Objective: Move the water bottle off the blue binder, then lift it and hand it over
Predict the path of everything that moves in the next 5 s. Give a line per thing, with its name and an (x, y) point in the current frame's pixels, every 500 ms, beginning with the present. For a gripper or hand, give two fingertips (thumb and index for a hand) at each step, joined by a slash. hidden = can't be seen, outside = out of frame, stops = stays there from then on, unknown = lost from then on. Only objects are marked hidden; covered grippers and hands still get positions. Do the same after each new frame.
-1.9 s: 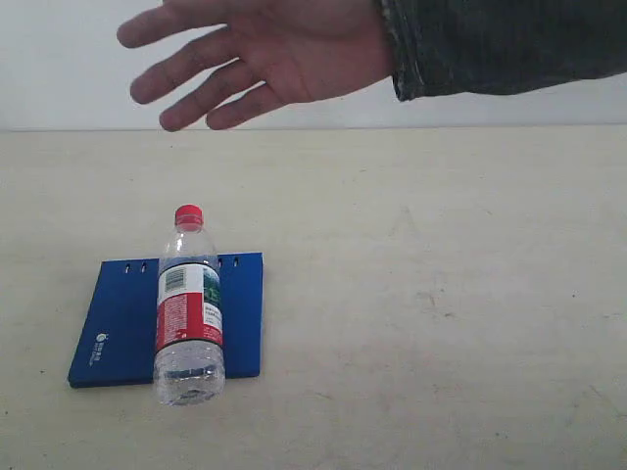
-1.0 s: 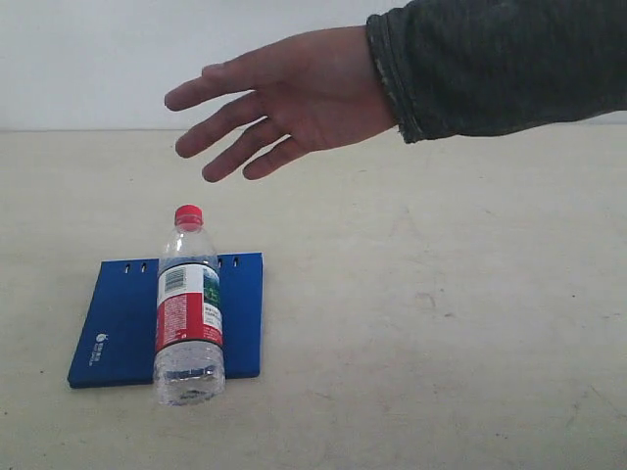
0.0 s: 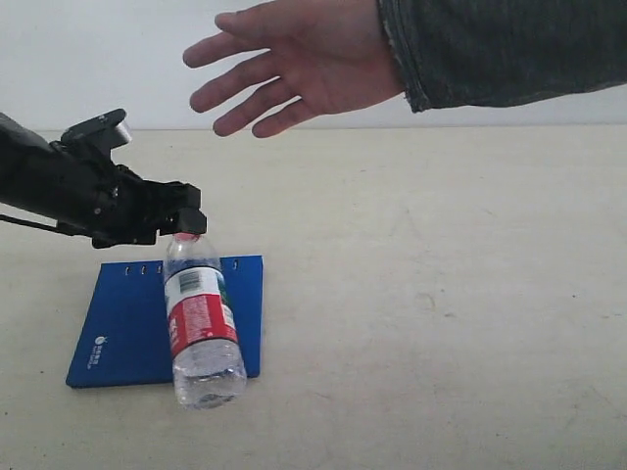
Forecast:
clear water bottle with red cap: (200, 313) (208, 315) (171, 151) (138, 134) (133, 132) stops
human hand: (217, 21)/(185, 58) (225, 20)/(192, 55) (250, 0)/(218, 13) (242, 0)/(209, 21) (255, 0)/(214, 26) (248, 0)/(217, 31) (254, 1)/(225, 34) (256, 0)/(224, 31) (254, 2)/(227, 36) (257, 2)/(231, 37) (262, 1)/(234, 35)
robot's left gripper: (157, 236)/(203, 226) (181, 238)/(223, 223) (137, 63)/(165, 58) (113, 63)/(141, 72) (96, 61)/(134, 73) outside outside outside outside outside outside
robot's right gripper: outside outside outside outside outside outside outside outside outside outside (577, 347)/(577, 347)

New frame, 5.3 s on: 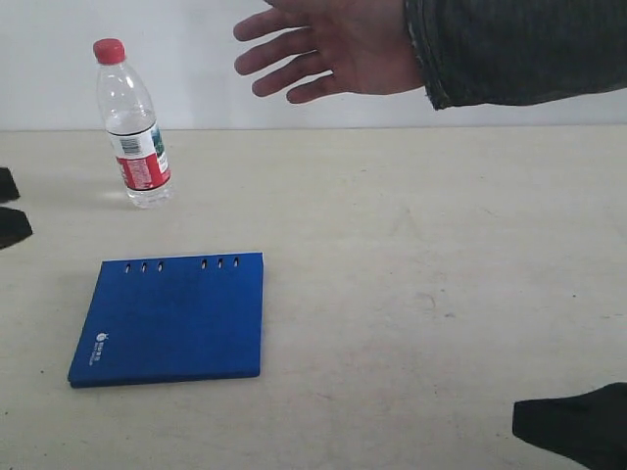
blue ring binder: (172, 320) (173, 320) (174, 320) (204, 322) (263, 325) (265, 324) (265, 323) (259, 323) (245, 313) (231, 303) (244, 306)
human hand: (265, 0)/(235, 32) (269, 0)/(238, 28) (273, 0)/(241, 24) (277, 0)/(244, 22) (280, 0)/(248, 22) (285, 0)/(252, 21) (288, 0)/(257, 9) (293, 0)/(262, 12) (296, 0)/(265, 15) (300, 0)/(268, 19) (305, 0)/(275, 14)
robot's left gripper: (18, 221)/(22, 219) (40, 340)/(97, 316) (73, 315)/(126, 304) (150, 325)/(192, 316) (165, 303)/(203, 292) (142, 301)/(184, 293) (142, 301)/(184, 292) (159, 295)/(198, 285) (160, 293)/(198, 283) (160, 288)/(198, 278) (96, 209)/(133, 218)
robot's right gripper: (521, 422)/(521, 422) (455, 300)/(478, 327) (320, 285)/(351, 293) (287, 284)/(315, 293) (298, 285)/(327, 293) (310, 276)/(340, 285) (347, 294)/(379, 301) (315, 323)/(339, 328) (292, 303)/(313, 311) (276, 298)/(286, 301) (303, 383)/(304, 383)

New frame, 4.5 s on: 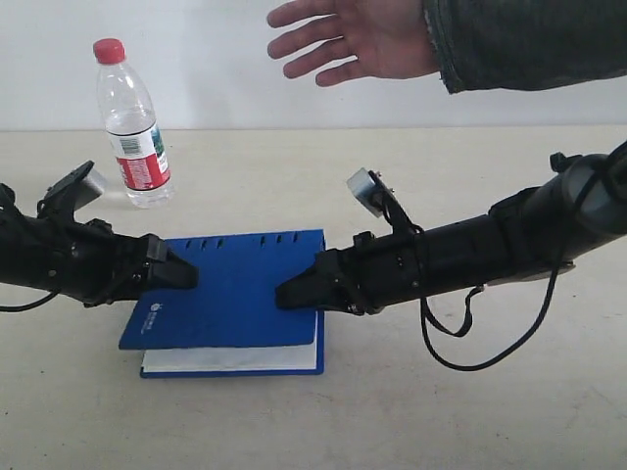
blue ring binder: (231, 303) (244, 306) (245, 307) (229, 307) (218, 295) (216, 265) (143, 202) (111, 273) (171, 214) (205, 135) (240, 127)
human hand: (300, 0)/(268, 19) (305, 0)/(275, 14) (310, 0)/(280, 11) (313, 0)/(283, 11) (314, 0)/(283, 12) (310, 0)/(278, 16) (311, 0)/(279, 2) (310, 0)/(278, 3) (296, 30)/(265, 20) (284, 71)/(274, 31) (275, 68)/(289, 31)
robot's left gripper: (160, 288)/(198, 278) (96, 209)/(133, 218) (171, 192)/(194, 244) (196, 259)/(202, 326) (164, 240)/(177, 280) (154, 229)/(168, 259) (85, 179)/(98, 201) outside/(14, 314) (63, 216)/(78, 238) (131, 162)/(147, 179) (102, 91)/(150, 131)
robot's right gripper: (276, 298)/(286, 301) (303, 383)/(304, 383) (338, 378)/(338, 377) (315, 365)/(315, 364) (316, 345)/(316, 344) (311, 358)/(324, 317) (315, 307)/(331, 281) (474, 88)/(474, 88) outside outside outside

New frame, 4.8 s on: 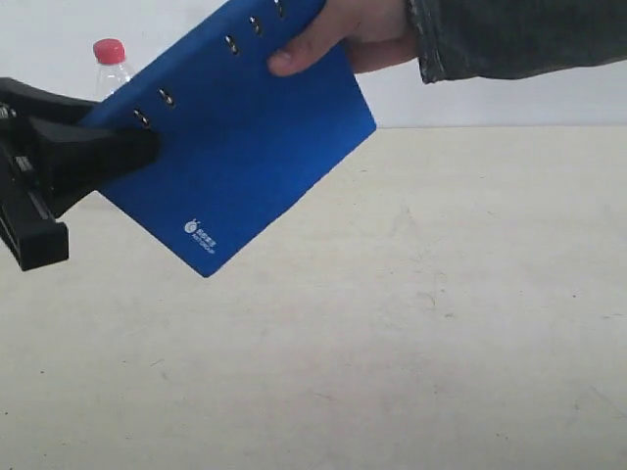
blue ring binder: (231, 125) (252, 129) (273, 132) (294, 135) (292, 129) (296, 133) (294, 136) (293, 138) (291, 140) (287, 147) (282, 153)
human hand: (271, 65)/(285, 29) (280, 72)/(295, 33) (289, 80)/(305, 37) (298, 88)/(315, 41) (297, 79)/(314, 35) (299, 85)/(317, 39) (297, 88)/(315, 41) (295, 90)/(313, 42) (294, 92)/(313, 44) (292, 99)/(310, 50) (289, 106)/(307, 55)
robot's left gripper: (130, 115)/(153, 138) outside/(14, 35) outside stops
robot's right gripper: outside outside outside (580, 285)/(580, 285) (579, 300)/(579, 300) outside outside outside outside stops

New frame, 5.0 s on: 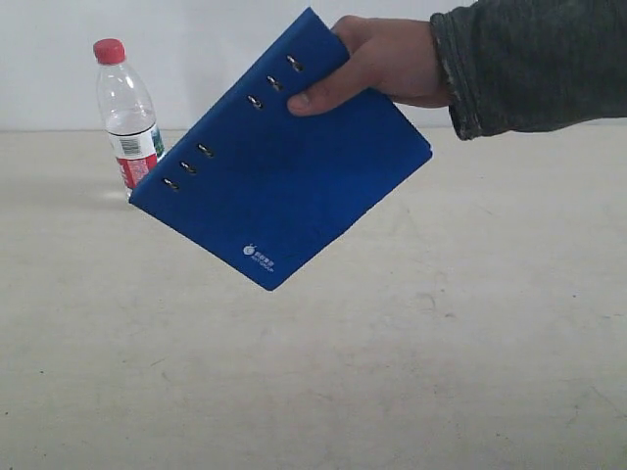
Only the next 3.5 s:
blue ring binder: (282, 153) (275, 144) (267, 136) (291, 156) (298, 170) (289, 173) (289, 175) (289, 183)
human hand: (289, 106)/(307, 55) (281, 92)/(300, 40) (272, 77)/(293, 25) (289, 107)/(308, 56) (293, 126)/(312, 75) (284, 128)/(304, 75) (286, 130)/(306, 78) (288, 138)/(308, 86)

